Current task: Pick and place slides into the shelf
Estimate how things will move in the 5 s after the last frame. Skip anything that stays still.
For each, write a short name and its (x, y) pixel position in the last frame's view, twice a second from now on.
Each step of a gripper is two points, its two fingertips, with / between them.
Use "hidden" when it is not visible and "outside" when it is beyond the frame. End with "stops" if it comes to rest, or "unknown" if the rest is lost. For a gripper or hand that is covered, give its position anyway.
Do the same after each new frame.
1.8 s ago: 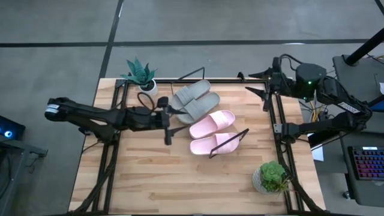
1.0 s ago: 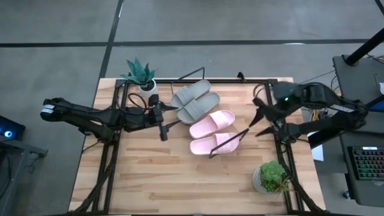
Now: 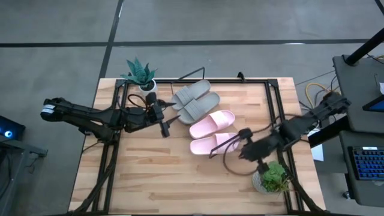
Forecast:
robot's left gripper: (175, 103)/(179, 113) (175, 102)/(179, 112) (175, 102)/(179, 112) (175, 102)/(179, 113) (175, 102)/(179, 113) (175, 103)/(179, 113) (175, 104)/(179, 114) (174, 103)/(179, 113) (178, 127)/(178, 138) (184, 145)/(183, 152) (188, 156)/(188, 156)
robot's right gripper: (239, 157)/(239, 157) (235, 161)/(235, 161) (231, 159)/(231, 159) (230, 156)/(230, 156) (231, 154)/(231, 154) (230, 149)/(230, 149) (231, 145)/(231, 145) (235, 148)/(235, 148) (243, 132)/(243, 132) (247, 124)/(247, 124) (246, 125)/(246, 125)

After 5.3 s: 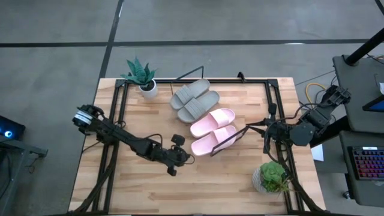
pink slide sandal: (214, 141) (214, 141) (215, 140) (215, 140) (215, 140) (215, 140) (215, 140) (215, 140) (216, 140) (218, 138) (220, 136)
robot's left gripper: (190, 156)/(190, 156) (192, 153)/(192, 153) (196, 153)/(196, 153) (200, 148)/(200, 148) (206, 137)/(206, 137) (211, 131)/(209, 134) (216, 132)/(213, 136) (220, 131)/(217, 135) (219, 133)/(218, 133) (222, 130)/(222, 130) (224, 129)/(224, 129)

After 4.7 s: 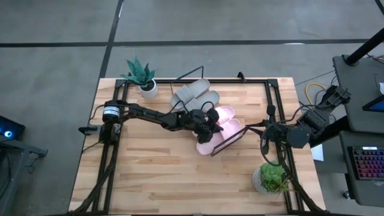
robot's left gripper: (223, 129)/(223, 129) (224, 129)/(224, 129) (225, 128)/(225, 129) (226, 127)/(223, 133) (230, 123)/(227, 130) (228, 124)/(225, 131) (216, 124)/(213, 132) (190, 126)/(190, 127) (159, 120)/(159, 121) (147, 119)/(147, 120) (150, 124)/(150, 125)

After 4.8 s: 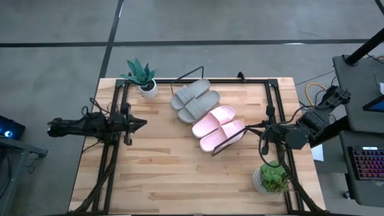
robot's left gripper: (147, 122)/(147, 123) (152, 125)/(152, 126) (152, 125)/(152, 125) (151, 122)/(152, 123) (152, 123)/(152, 123) (153, 123)/(153, 124) (153, 123)/(153, 124) (153, 126)/(153, 126) stops
robot's right gripper: (245, 127)/(245, 127) (245, 127)/(245, 127) (254, 118)/(254, 118) (254, 122)/(254, 122) (243, 121)/(243, 121) (245, 121)/(245, 121) (245, 128)/(245, 128) (243, 132)/(243, 132) (244, 136)/(244, 136) stops

